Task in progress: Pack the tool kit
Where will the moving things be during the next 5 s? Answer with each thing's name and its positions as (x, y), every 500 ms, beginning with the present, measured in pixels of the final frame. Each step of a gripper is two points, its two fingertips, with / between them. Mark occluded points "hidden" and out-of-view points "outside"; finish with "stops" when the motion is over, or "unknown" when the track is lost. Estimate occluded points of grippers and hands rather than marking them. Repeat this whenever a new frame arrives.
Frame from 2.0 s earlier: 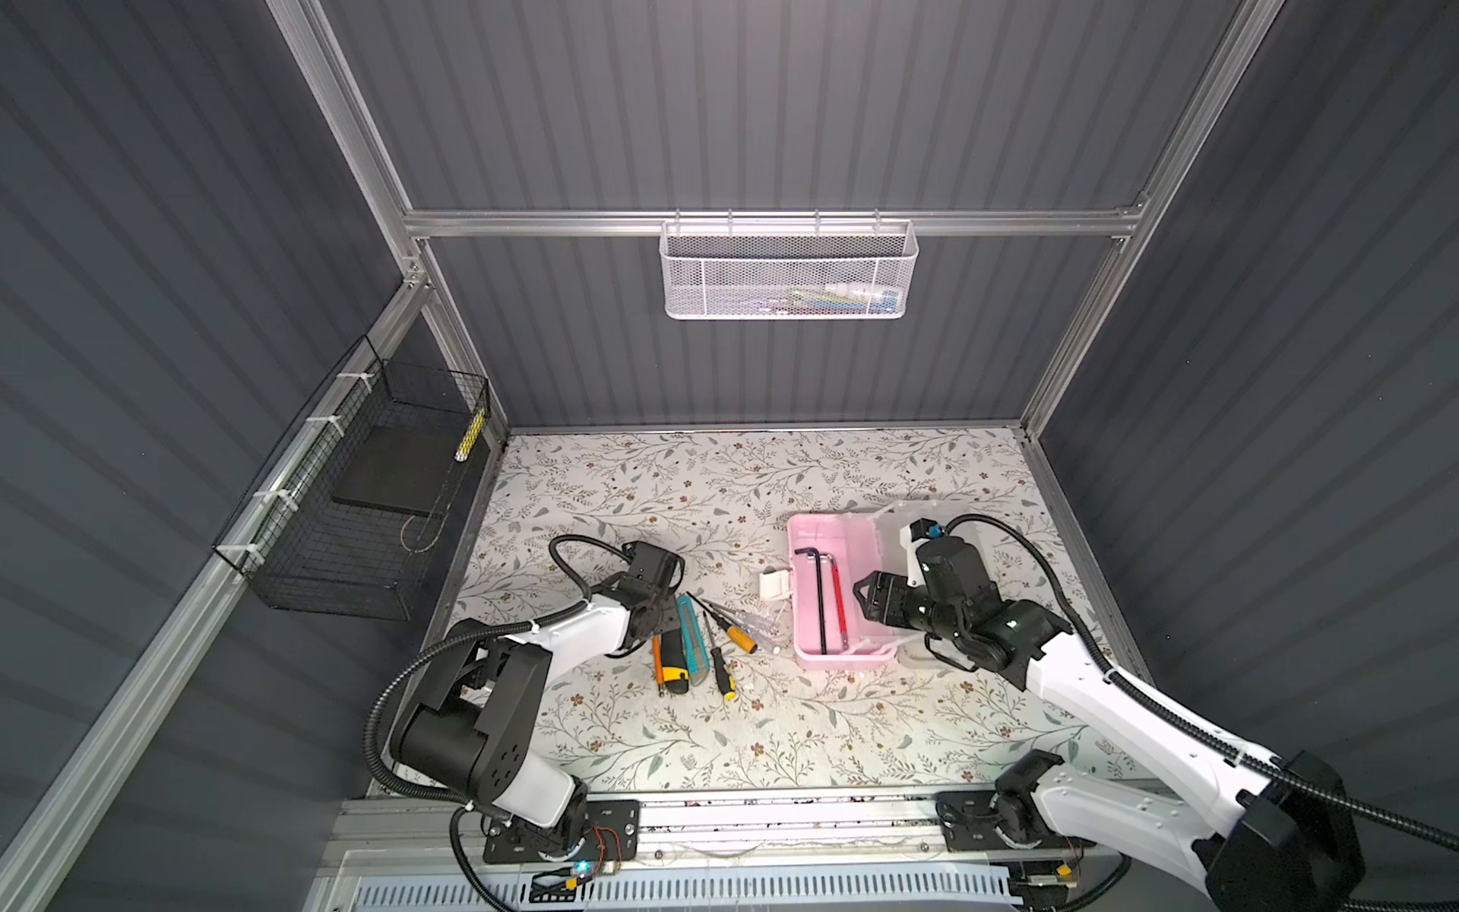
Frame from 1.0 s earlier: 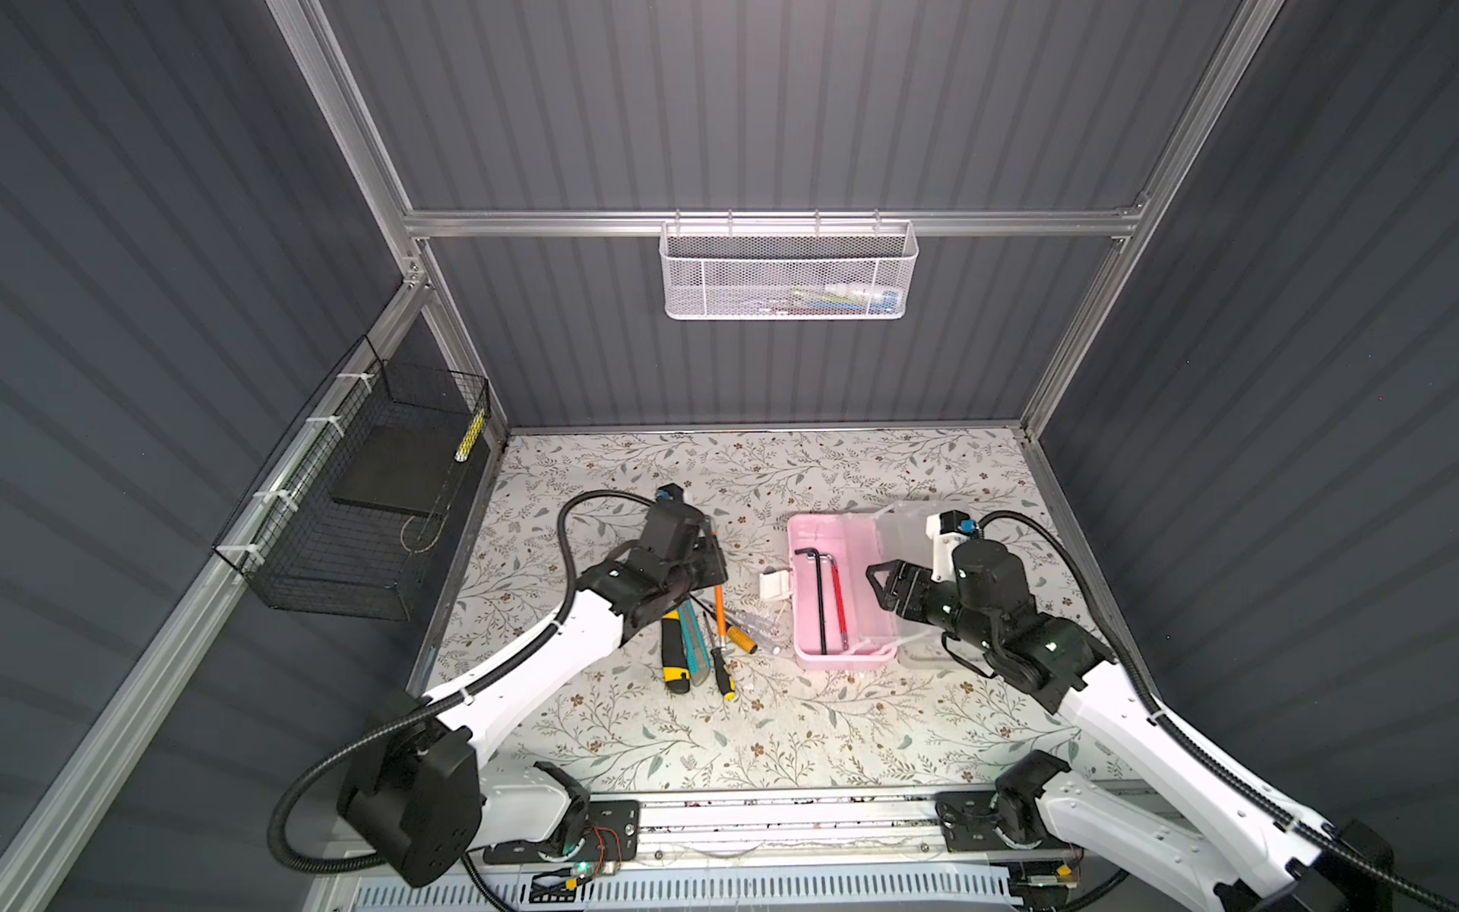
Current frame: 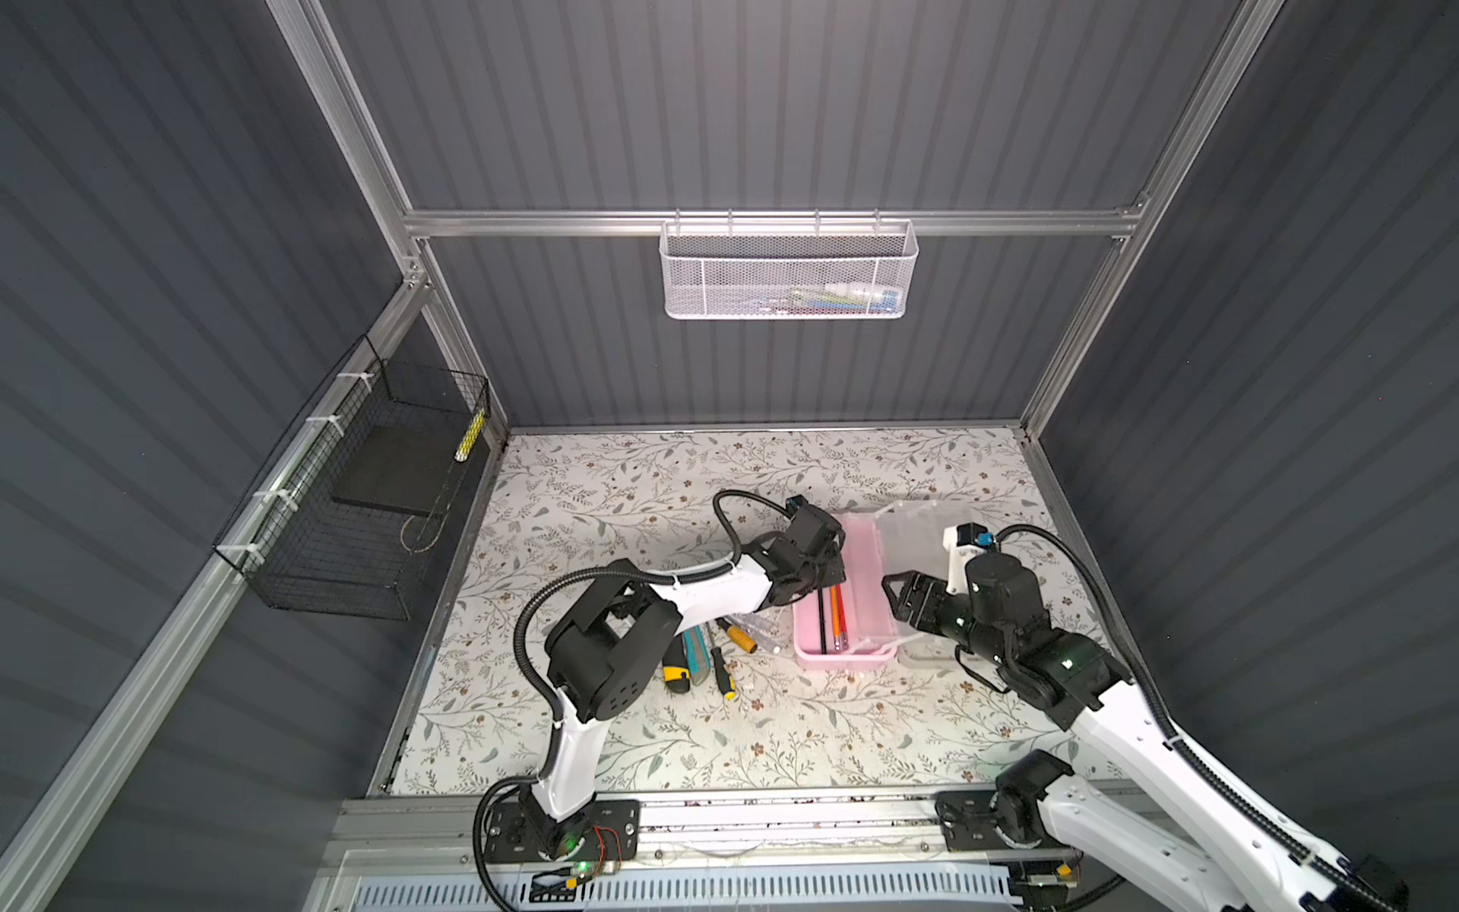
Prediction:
robot's left gripper: (829, 565)/(834, 564) (828, 561)/(832, 560) (818, 561)/(836, 558) (815, 529)/(845, 530) (712, 584)/(754, 585) (650, 624)/(688, 620) (653, 636)/(682, 632) stops
robot's right gripper: (885, 578)/(919, 587) (885, 580)/(920, 588) (885, 579)/(921, 588) (882, 571)/(919, 577) (857, 583)/(894, 585) (832, 604)/(868, 603) stops

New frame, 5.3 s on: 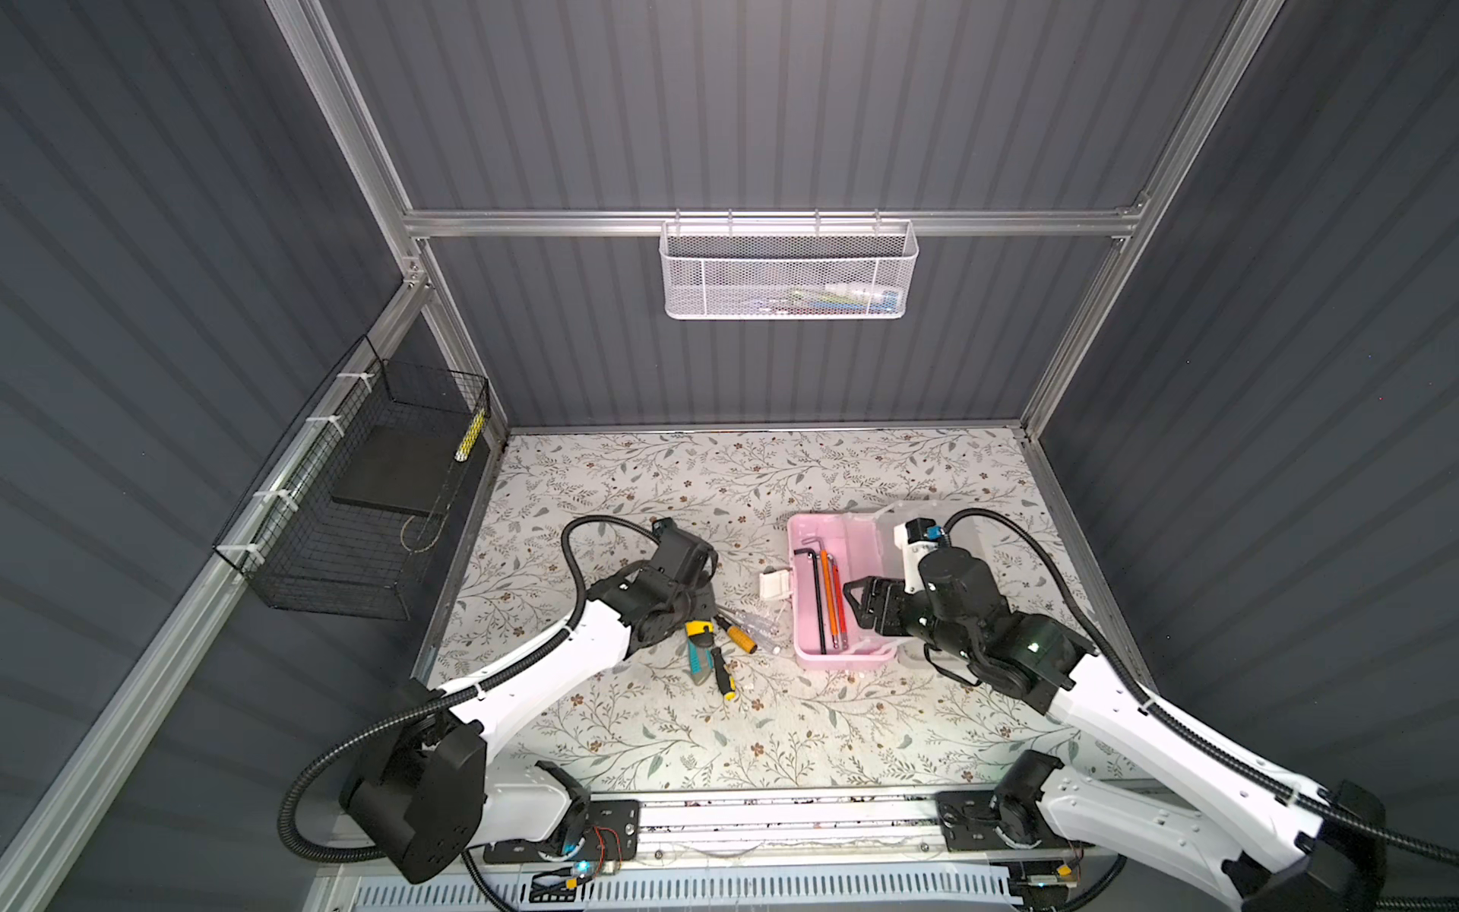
black and yellow utility knife: (698, 604) (816, 571) (879, 571) (890, 569) (896, 575) (896, 575) (896, 575) hidden hidden hidden hidden
robot's left gripper: (687, 595)/(707, 591) (828, 559)/(848, 557) (875, 557)/(894, 554) (881, 559)/(899, 556) (882, 560)/(904, 556) (856, 525)/(893, 524) (747, 553)/(795, 558) (666, 611)/(708, 608) (670, 630)/(707, 627) (675, 630)/(703, 627) (682, 633)/(704, 631)
robot's right gripper: (846, 585)/(882, 586) (890, 575)/(928, 580) (911, 592)/(948, 598) (913, 601)/(951, 608) (910, 602)/(949, 609) (889, 590)/(928, 592) (848, 589)/(887, 586) (831, 597)/(870, 593) stops

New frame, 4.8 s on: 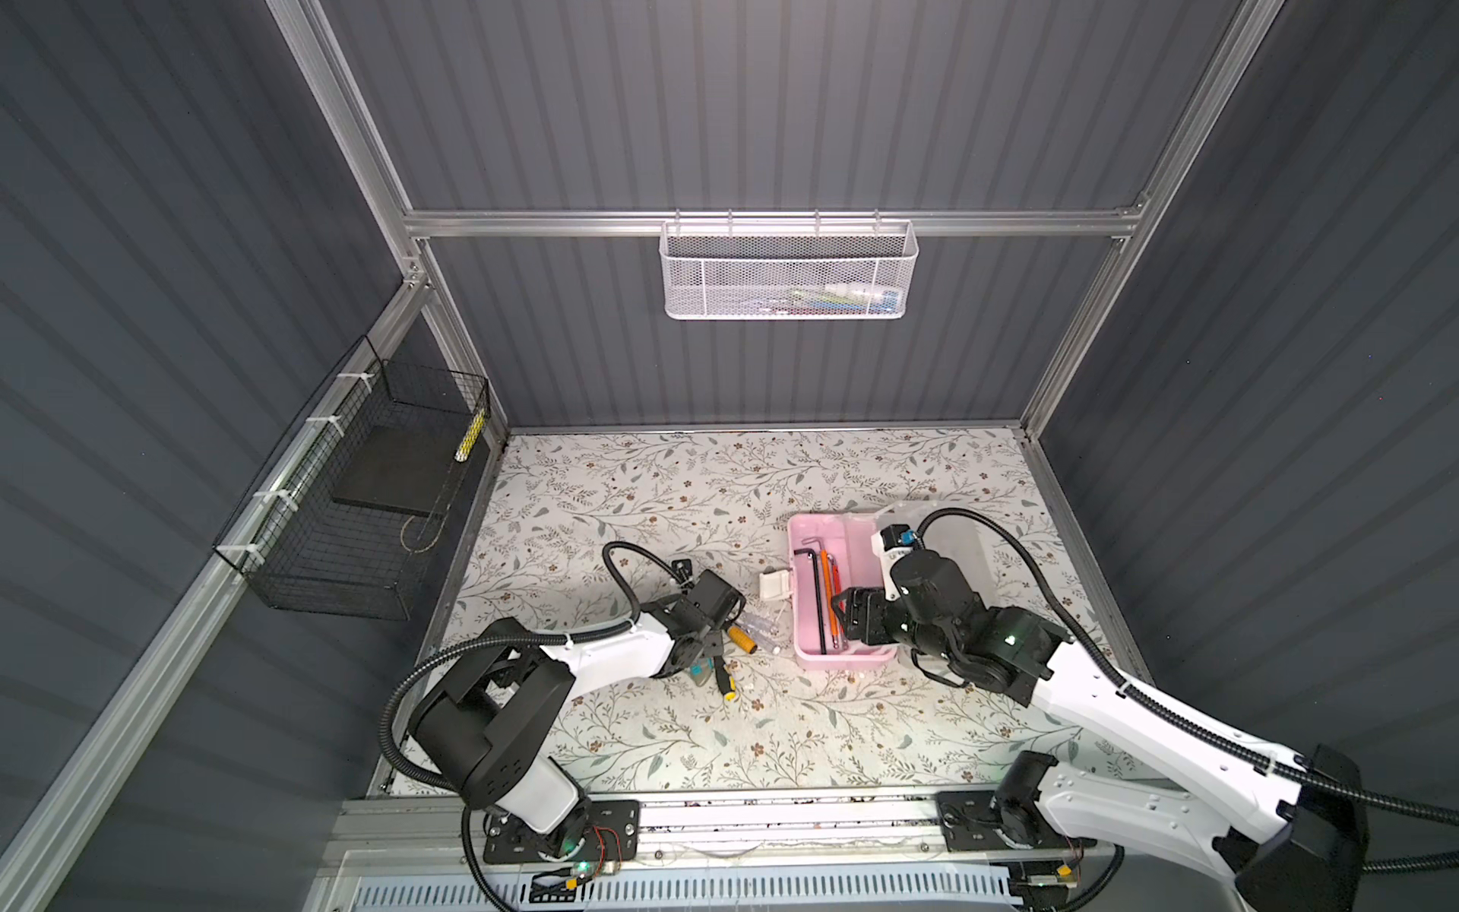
teal utility knife: (695, 638) (694, 638) (694, 636) (700, 625) (834, 565) (873, 559) stops
robot's left gripper: (680, 634)/(705, 631) (682, 632)/(701, 631) (684, 630)/(700, 629) (693, 614)/(709, 611) (829, 555)/(844, 554) (870, 551)/(885, 549) (869, 548)/(886, 546) (864, 552)/(886, 549) (828, 524)/(866, 527) (708, 582)/(753, 587) (623, 616)/(667, 604)
robot's right gripper: (831, 598)/(870, 595) (829, 598)/(868, 596) (826, 597)/(865, 595) (831, 591)/(870, 589) (892, 571)/(932, 576) (905, 583)/(946, 588) (905, 591)/(947, 596) (905, 591)/(946, 596) (884, 585)/(926, 587) (816, 594)/(857, 585) (744, 623)/(777, 608)

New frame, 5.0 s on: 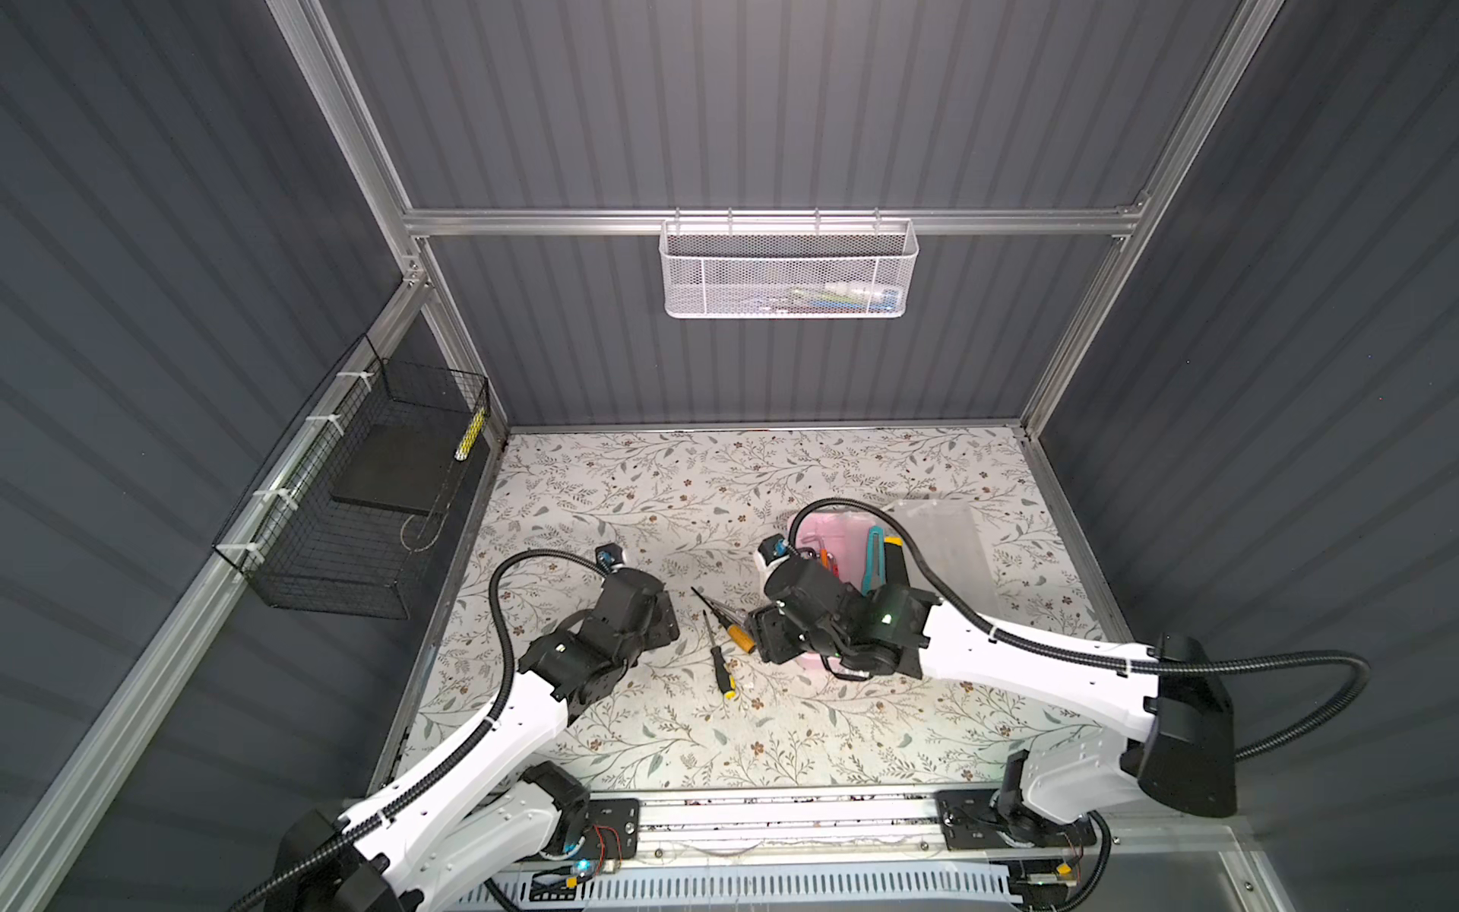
robot's right gripper: (744, 623)/(777, 608) (711, 658)/(743, 640) (703, 662)/(734, 646) (702, 666)/(729, 652) (707, 676)/(732, 663) (706, 678)/(728, 666) (709, 677)/(723, 671) (717, 670)/(728, 664) (859, 567)/(872, 565) (925, 582)/(939, 581) (921, 586)/(934, 586)

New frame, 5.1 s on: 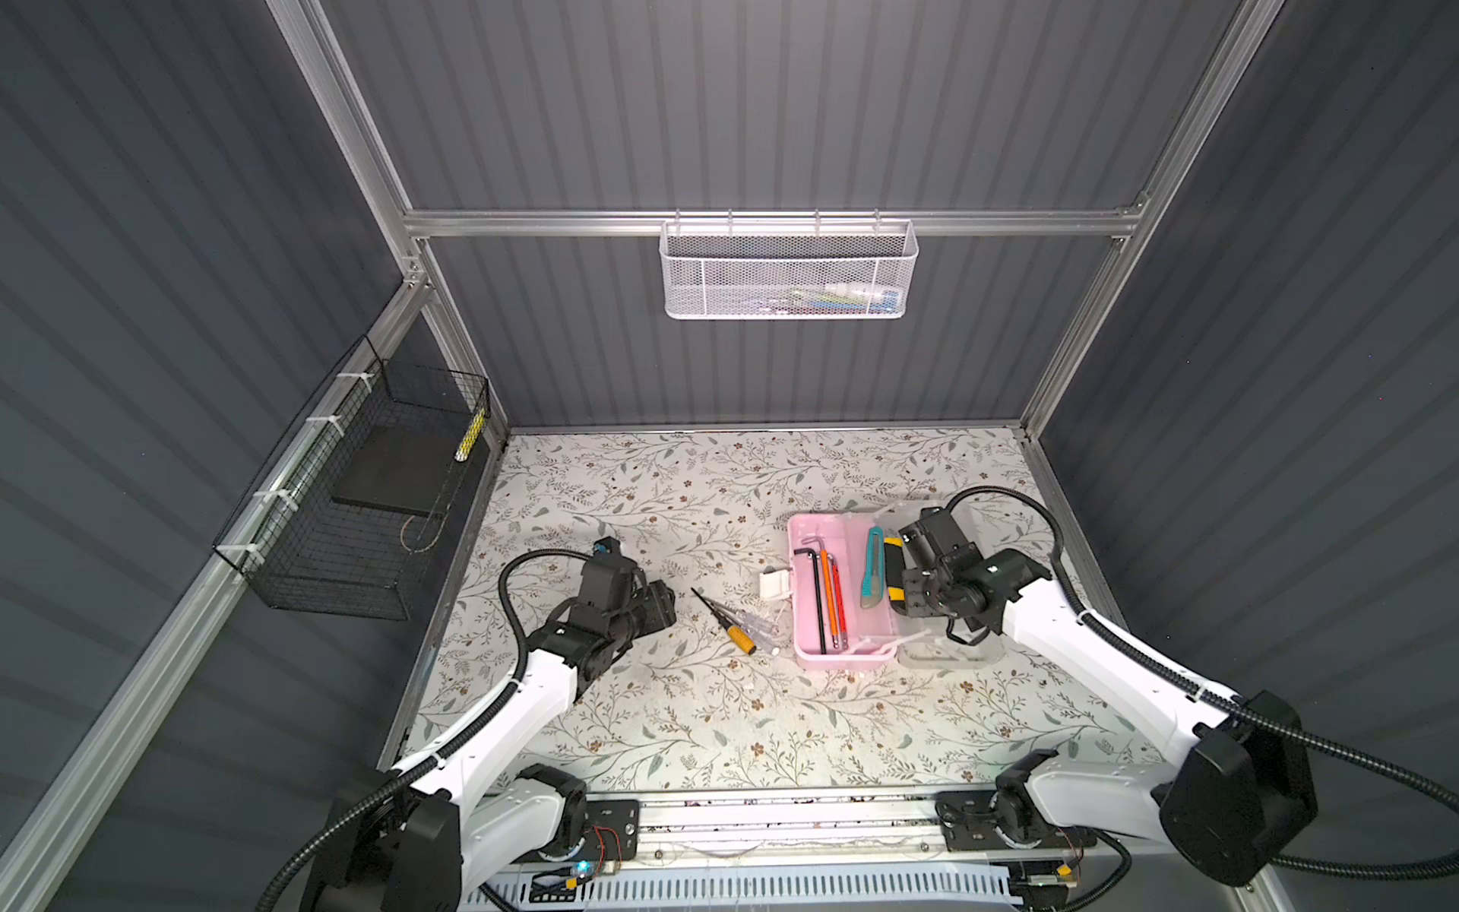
clear-handled screwdriver: (750, 616) (750, 616) (750, 616) (750, 616) (750, 616) (750, 616) (748, 618) (748, 618) hidden hidden (944, 543)
robot's right gripper: (919, 586)/(935, 585) (919, 574)/(950, 573) (823, 581)/(846, 573) (740, 610)/(751, 604) (744, 610)/(754, 605) (750, 617)/(760, 611) (745, 620)/(756, 613) (746, 619)/(751, 615) (749, 587)/(755, 583) (883, 546)/(891, 545) (949, 582)/(958, 583)

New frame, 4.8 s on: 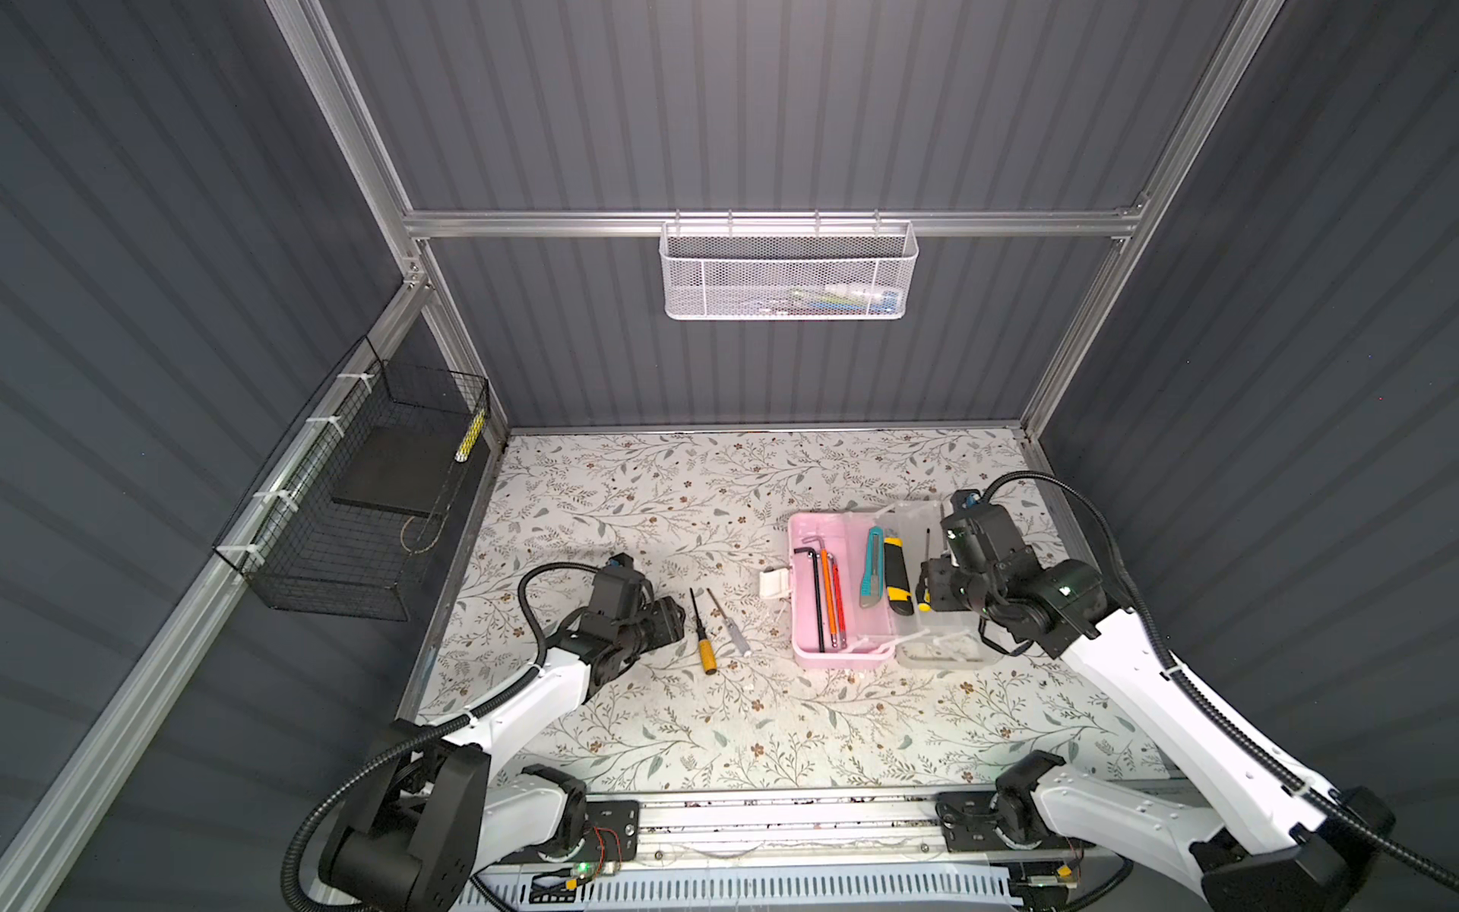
robot's right gripper: (940, 570)/(948, 570) (946, 581)/(954, 582) (932, 582)/(949, 583) (924, 570)/(945, 571) (822, 564)/(844, 557) (723, 631)/(742, 622) (717, 632)/(732, 626) (726, 629)/(740, 623) (727, 632)/(737, 628) (728, 632)/(735, 630) (800, 563)/(808, 561)

